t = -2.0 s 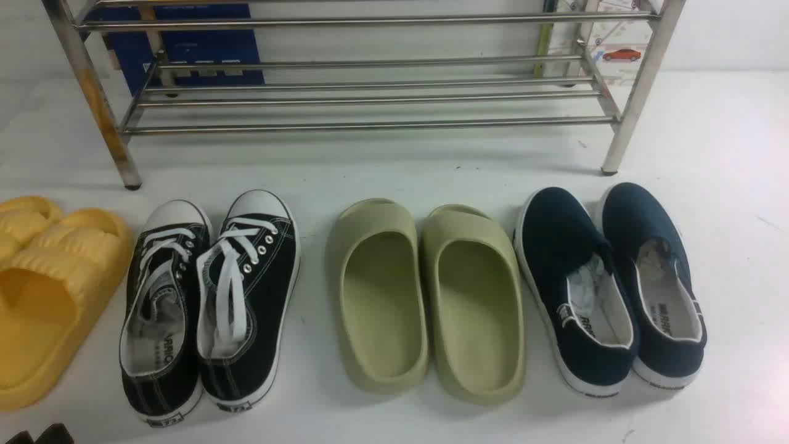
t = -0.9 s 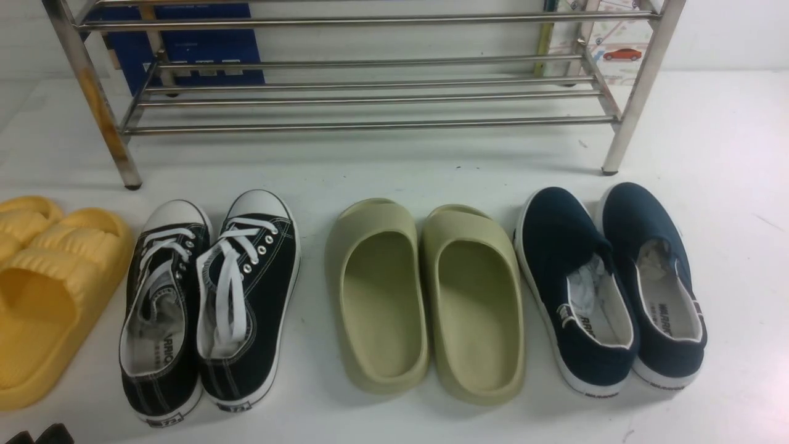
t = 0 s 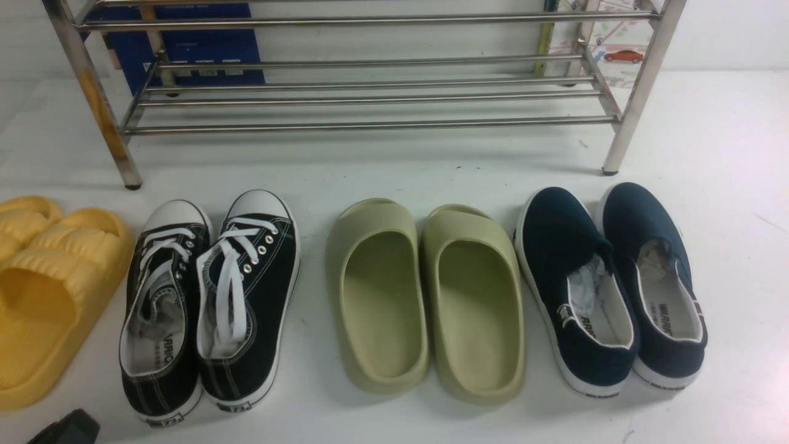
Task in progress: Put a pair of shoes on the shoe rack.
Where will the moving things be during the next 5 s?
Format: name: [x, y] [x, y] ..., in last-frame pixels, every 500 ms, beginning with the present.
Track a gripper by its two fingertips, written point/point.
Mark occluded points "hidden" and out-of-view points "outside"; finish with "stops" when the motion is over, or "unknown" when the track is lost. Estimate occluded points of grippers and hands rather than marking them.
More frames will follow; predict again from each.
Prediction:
black lace-up sneaker: [166, 312] [166, 312] [166, 312] [166, 312] [166, 312] [163, 285] [155, 217] [177, 150] [188, 114] [190, 96] [192, 84]
robot's left gripper: outside/[77, 436] [93, 411]/[86, 389] [42, 338]/[48, 335] [14, 356]/[14, 356] [98, 352]/[148, 340] [132, 351]/[132, 351] [86, 262]/[86, 262] [132, 167]/[132, 167] [158, 142]/[158, 142] [158, 121]/[158, 121] [160, 110]/[160, 110]

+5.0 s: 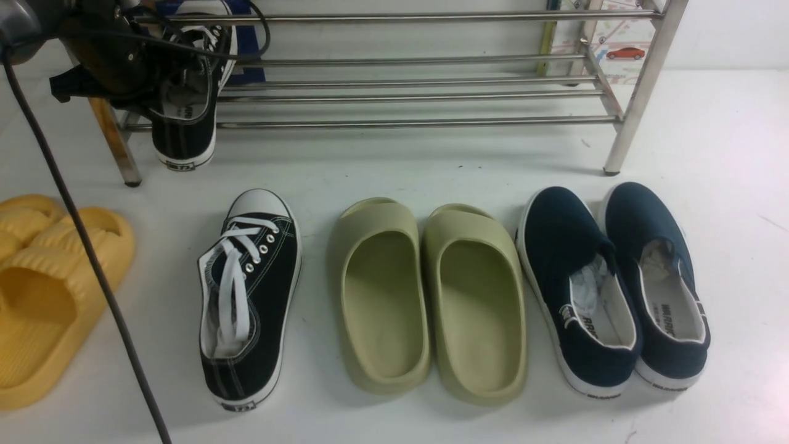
black lace-up sneaker: [192, 84] [197, 101] [197, 101] [197, 101] [197, 101] [194, 99] stops
robot's left gripper: [160, 110]/[160, 110] [148, 103]/[174, 97] [94, 77]/[105, 76] [151, 173]/[151, 173] [215, 184]/[215, 184] [183, 151]/[183, 151] [187, 152]/[187, 152] [125, 109]/[154, 104] [81, 244]/[101, 240] [161, 338]/[161, 338] [185, 355]/[190, 355]

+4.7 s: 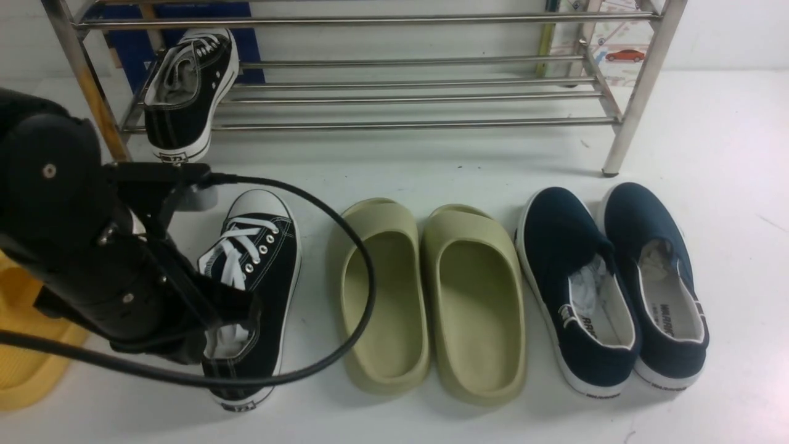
black lace-up sneaker: [249, 300] [249, 300] [249, 300] [249, 300] [249, 300] [244, 264] [243, 223] [250, 173] [260, 132] [262, 104] [258, 96]
robot's left gripper: [195, 352]/[195, 352] [169, 354]/[199, 353] [183, 357]/[233, 353] [197, 345]/[237, 342] [185, 330]/[223, 325] [210, 317]/[210, 317] [196, 253]/[196, 253] [204, 189]/[204, 189] [232, 140]/[232, 140] [234, 126]/[234, 126] [233, 103]/[239, 102]

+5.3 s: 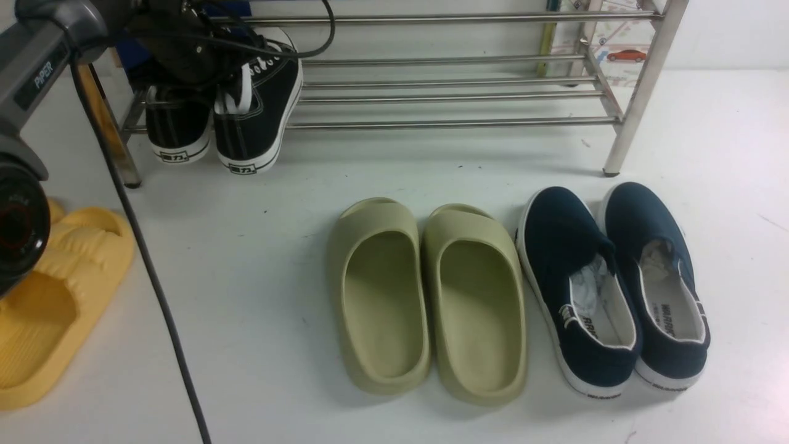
robot's left gripper: [225, 102]/[245, 97] [170, 60]/[193, 57] [240, 181]/[240, 181] [255, 158]/[255, 158] [254, 142]/[254, 142] [168, 94]/[168, 94] [38, 222]/[38, 222] outside outside outside [41, 423]/[41, 423]

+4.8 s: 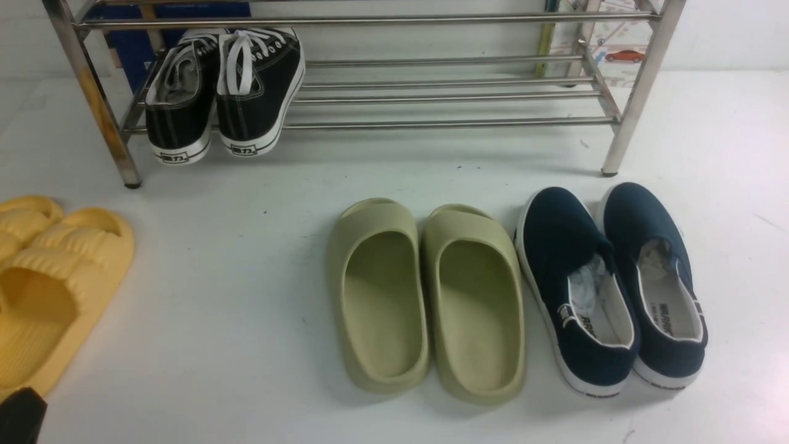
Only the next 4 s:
robot's left gripper: [23, 408]/[23, 408] outside outside outside outside stops

